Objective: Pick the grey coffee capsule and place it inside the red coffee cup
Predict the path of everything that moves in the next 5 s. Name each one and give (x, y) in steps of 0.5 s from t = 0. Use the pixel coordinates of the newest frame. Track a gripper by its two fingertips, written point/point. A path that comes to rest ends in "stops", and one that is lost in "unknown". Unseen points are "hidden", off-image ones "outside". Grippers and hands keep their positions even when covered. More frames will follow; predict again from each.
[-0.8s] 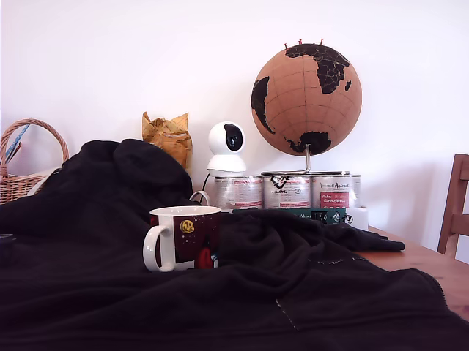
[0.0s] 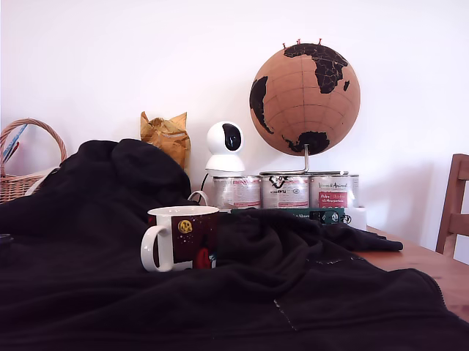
grey coffee capsule: (1, 248) (1, 248) (1, 248) (10, 238) (19, 220) (43, 198) (130, 164) (165, 172) hidden hidden hidden
gripper: outside outside outside outside/(20, 235) outside/(20, 246) (47, 203)/(64, 198) (150, 139)/(164, 132) (175, 167)/(190, 161) (175, 178)/(199, 170) (167, 118)/(189, 109) (63, 3)/(69, 1)

